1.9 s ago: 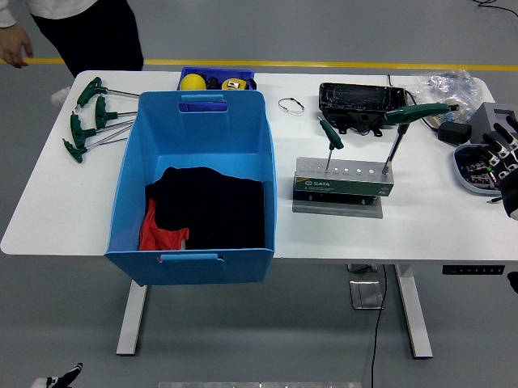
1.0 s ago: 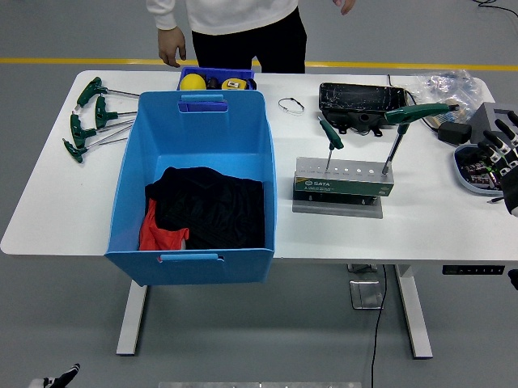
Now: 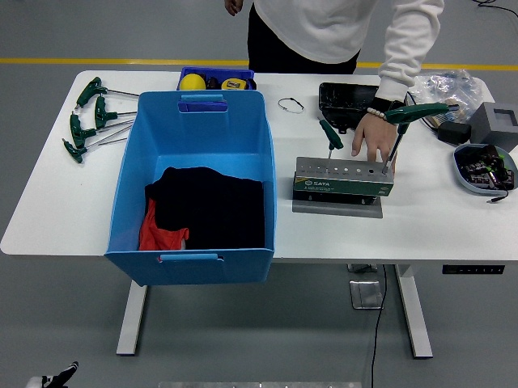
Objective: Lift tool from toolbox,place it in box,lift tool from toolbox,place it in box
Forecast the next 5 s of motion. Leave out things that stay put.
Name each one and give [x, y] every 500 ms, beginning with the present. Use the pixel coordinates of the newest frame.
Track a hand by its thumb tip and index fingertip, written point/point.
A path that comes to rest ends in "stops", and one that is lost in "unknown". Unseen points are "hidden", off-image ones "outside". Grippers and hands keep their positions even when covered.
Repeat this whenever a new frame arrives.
right robot hand: outside [465, 68]/[500, 20] [411, 110]/[421, 43] [399, 129]/[403, 81] [399, 135]/[404, 92] [400, 142]/[406, 98] [398, 145]/[406, 99] [394, 145]/[404, 99] [390, 142]/[404, 99] [388, 141]/[403, 98] [388, 134]/[405, 94]
human hand on the left: [240, 10]/[236, 14] [248, 12]/[244, 16] [249, 14]/[245, 17] [253, 17]/[249, 22] outside outside outside outside outside outside outside

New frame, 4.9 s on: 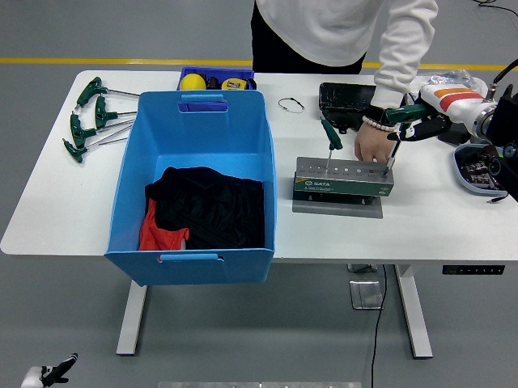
large green T-handle hex key: [408, 129] [410, 119] [412, 108] [414, 99] [415, 96] [417, 94] [416, 96] [417, 94] [420, 67] [387, 33] [306, 49]
right robot hand: [388, 137]/[404, 97] [388, 123]/[408, 81] [389, 109]/[412, 61] [393, 96]/[417, 35] [394, 93]/[420, 32] [395, 91]/[422, 31] [394, 93]/[421, 34] [395, 90]/[422, 31] [397, 64]/[425, 10] [366, 28]/[387, 0] [283, 53]/[287, 0]
left robot hand: [76, 354]/[68, 380] [75, 355]/[67, 380] [73, 355]/[65, 381] [72, 357]/[64, 383] [70, 358]/[62, 384] [70, 359]/[61, 384] [70, 361]/[61, 386] [70, 362]/[61, 386] [67, 365]/[59, 386] [64, 367]/[57, 386] [63, 367]/[55, 386]
human hand (with watch) on the right: [359, 160]/[368, 168] [346, 127]/[357, 142] [335, 100]/[347, 121] [336, 100]/[346, 122] [336, 100]/[347, 122] [336, 99]/[349, 120] [340, 77]/[354, 93] [335, 28]/[350, 39] [323, 35]/[330, 51] [316, 88]/[322, 108] [306, 138]/[317, 154]

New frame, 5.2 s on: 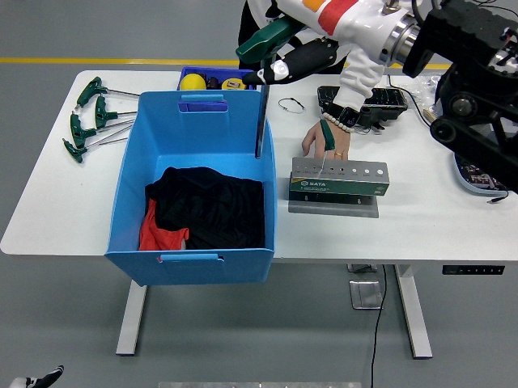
large green T-handle hex key: [268, 68] [226, 136] [229, 144] [231, 153] [232, 159] [232, 172] [227, 192] [215, 216] [198, 255] stops
right robot hand: [242, 79]/[239, 0] [203, 147]/[185, 51] [206, 155]/[191, 65] [210, 163]/[203, 84] [212, 168]/[226, 112] [213, 180]/[227, 129] [210, 202]/[220, 153] [208, 209]/[210, 165] [215, 179]/[209, 135] [263, 134]/[261, 90] [281, 154]/[286, 119]
left robot hand: [62, 366]/[55, 386] [62, 366]/[55, 386] [64, 364]/[56, 386] [65, 362]/[56, 386] [66, 362]/[57, 386] [67, 361]/[58, 386] [67, 359]/[58, 386] [67, 358]/[58, 385] [66, 355]/[57, 382] [67, 352]/[58, 378] [69, 348]/[59, 374]

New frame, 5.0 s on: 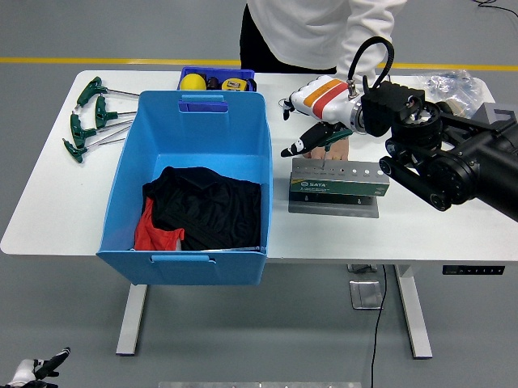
small green T-handle hex key: [331, 145] [331, 145] [331, 145] [330, 146] [331, 147] [333, 146] [334, 140] [338, 128] [337, 115] [330, 92] [299, 56]
right robot hand: [281, 154]/[286, 119] [291, 167]/[300, 138] [299, 177]/[314, 154] [298, 177]/[316, 154] [303, 176]/[322, 153] [306, 175]/[325, 151] [307, 167]/[327, 142] [311, 152]/[330, 126] [310, 136]/[328, 110] [302, 116]/[322, 85] [268, 84]/[293, 45]
left robot hand: [69, 348]/[59, 374] [70, 344]/[60, 369] [70, 345]/[59, 370] [69, 341]/[59, 366] [68, 339]/[58, 365] [67, 340]/[57, 365] [65, 343]/[56, 368] [63, 346]/[53, 371] [60, 350]/[50, 376] [58, 357]/[47, 383] [57, 357]/[47, 383]
human hand (with watch) on the right: [306, 157]/[318, 167] [306, 157]/[318, 167] [306, 157]/[318, 167] [306, 157]/[318, 167] [307, 157]/[319, 167] [311, 156]/[321, 166] [317, 156]/[327, 166] [325, 156]/[336, 165] [325, 152]/[336, 162] [306, 128]/[324, 145] [256, 52]/[270, 58]

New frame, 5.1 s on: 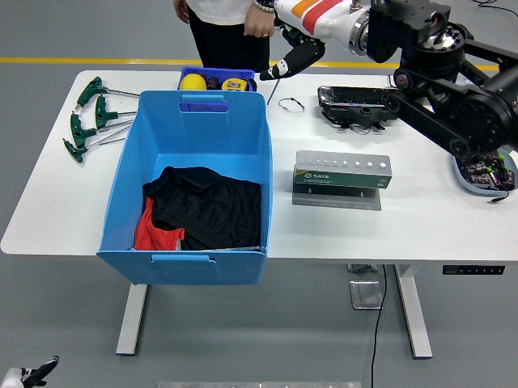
small green T-handle hex key: [291, 48] [231, 104] [210, 150] [214, 167] [228, 199] [246, 247] stops
right robot hand: [260, 77]/[286, 36] [203, 137]/[217, 90] [187, 186]/[197, 139] [196, 200]/[203, 159] [201, 194]/[200, 157] [205, 187]/[197, 144] [221, 165]/[212, 118] [241, 124]/[240, 78] [371, 58]/[351, 56] [461, 80]/[433, 82] [491, 101]/[459, 104]
left robot hand: [57, 356]/[47, 383] [58, 354]/[48, 380] [59, 350]/[48, 376] [60, 348]/[49, 374] [60, 347]/[49, 374] [60, 349]/[50, 375] [63, 350]/[53, 375] [64, 352]/[53, 377] [65, 354]/[55, 380] [68, 354]/[58, 380] [70, 356]/[60, 381]
human hand (with watch) on the right: [245, 34]/[257, 37] [205, 39]/[213, 40] [81, 63]/[91, 67] outside outside outside outside outside outside outside outside
human hand on the left: [189, 16]/[187, 23] [110, 3]/[107, 8] outside outside outside outside outside outside outside outside outside

